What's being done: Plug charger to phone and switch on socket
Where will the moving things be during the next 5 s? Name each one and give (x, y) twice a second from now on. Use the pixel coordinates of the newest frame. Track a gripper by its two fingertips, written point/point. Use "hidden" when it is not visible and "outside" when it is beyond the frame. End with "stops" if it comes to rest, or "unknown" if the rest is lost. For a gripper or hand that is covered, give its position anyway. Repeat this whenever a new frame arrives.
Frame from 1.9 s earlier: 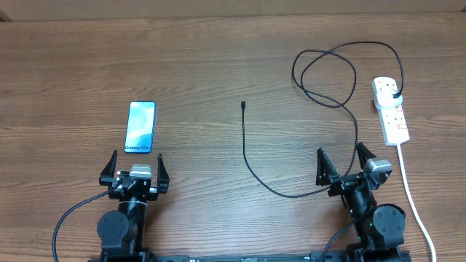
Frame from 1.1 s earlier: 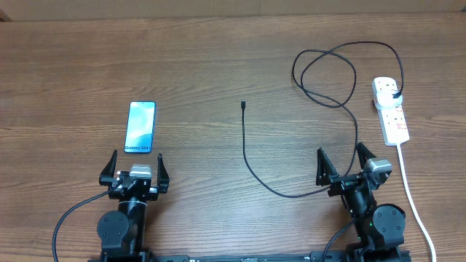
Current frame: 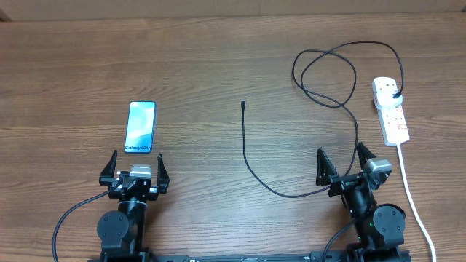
robot's left gripper: (117, 152)/(158, 155) (117, 152)/(158, 155) (117, 152)/(158, 155) (117, 152)/(158, 155) (117, 152)/(158, 155) (117, 152)/(158, 155) (117, 152)/(158, 155) (118, 152)/(158, 155) (124, 150)/(165, 154) (106, 149)/(152, 150) (98, 125)/(145, 126)

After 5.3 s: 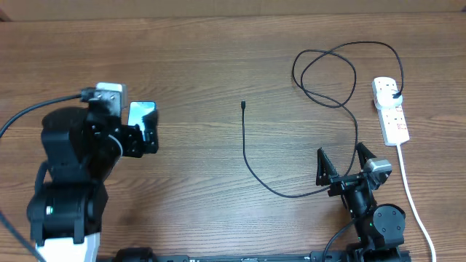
blue-screen smartphone: (141, 127) (141, 127) (141, 127) (141, 127) (141, 127) (142, 128) (144, 132) (145, 134) stops
robot's left gripper: (113, 110)/(157, 114) (126, 116)/(165, 116) (122, 123)/(159, 120) (123, 129)/(157, 128) (125, 124)/(158, 123) (128, 125)/(159, 123) (132, 132)/(157, 128) (130, 140)/(160, 128) (134, 145)/(161, 134) (136, 143)/(158, 134) (140, 148)/(162, 138)

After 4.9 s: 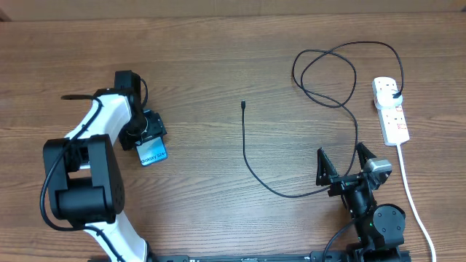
blue-screen smartphone: (147, 137) (151, 130) (163, 127) (179, 123) (193, 119) (204, 116) (211, 111) (215, 107) stops
robot's left gripper: (138, 146)/(161, 137) (142, 135)/(164, 124) (159, 135)/(178, 122) (173, 132)/(190, 117) (188, 129)/(204, 113) (197, 126)/(211, 109) (207, 121)/(216, 102) (211, 116)/(218, 95) stops

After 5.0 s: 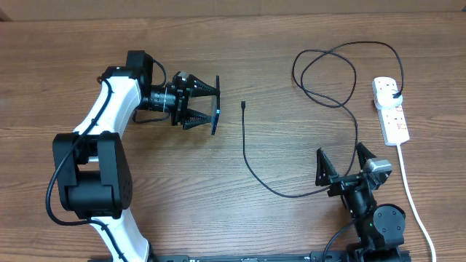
robot's right gripper: (321, 150)/(357, 145) (308, 160)/(319, 156) (306, 161)/(315, 160) (307, 133)/(325, 138) (246, 144)/(276, 141) (214, 137)/(248, 128) (207, 129)/(246, 126) (199, 124)/(230, 121) (207, 117)/(222, 116) (217, 115)/(218, 115) (218, 114)/(218, 114)

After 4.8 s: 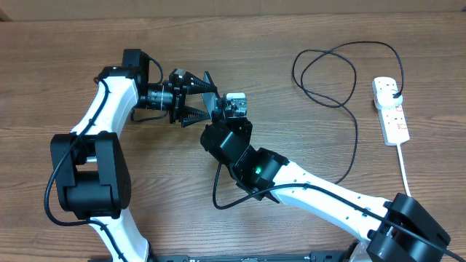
blue-screen smartphone: (213, 101) (226, 101) (257, 97) (245, 105) (239, 112) (241, 116) (242, 119) (234, 126) (225, 125) (216, 122) (205, 121)
robot's left gripper: (211, 112)/(216, 90) (210, 97)/(216, 68) (185, 68)/(205, 53) (115, 128)/(159, 119) (143, 145)/(169, 123) (178, 137)/(191, 107) (188, 136)/(197, 104) (189, 138)/(195, 103) (189, 137)/(193, 103) (190, 132)/(191, 109) (193, 128)/(193, 113)
robot's right gripper: (218, 114)/(218, 114) (234, 111)/(234, 111) (256, 105)/(256, 105) (244, 113)/(244, 113) (243, 120)/(243, 120) (244, 121)/(244, 121) (250, 118)/(250, 118) (239, 130)/(239, 130) (230, 119)/(230, 119) (222, 117)/(222, 117) (207, 127)/(207, 127)

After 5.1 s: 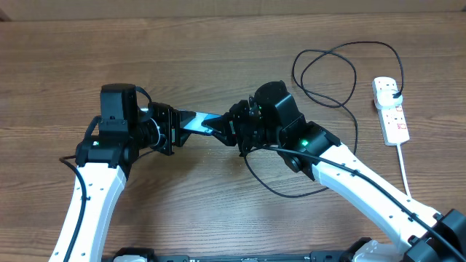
blue-screen smartphone: (200, 123) (185, 119) (181, 146) (188, 135) (181, 133) (183, 132) (183, 132) (183, 132) (190, 103) (202, 80) (203, 82)
robot's left gripper: (193, 126)/(193, 114) (189, 118)/(189, 117) (173, 141)/(173, 141) (185, 132)/(185, 132) (184, 130)/(184, 130) (186, 128)/(186, 128) (186, 128)/(186, 128) (186, 128)/(186, 128) (191, 102)/(191, 102) (205, 75)/(205, 75) (206, 77)/(206, 77)
robot's right gripper: (205, 127)/(205, 127) (203, 122)/(207, 133) (244, 111)/(273, 128) (246, 109)/(282, 113) (235, 111)/(259, 108) (238, 120)/(257, 118) (241, 118)/(248, 117) (243, 115)/(243, 115) (259, 122)/(259, 122) (251, 137)/(251, 137) (230, 136)/(230, 136)

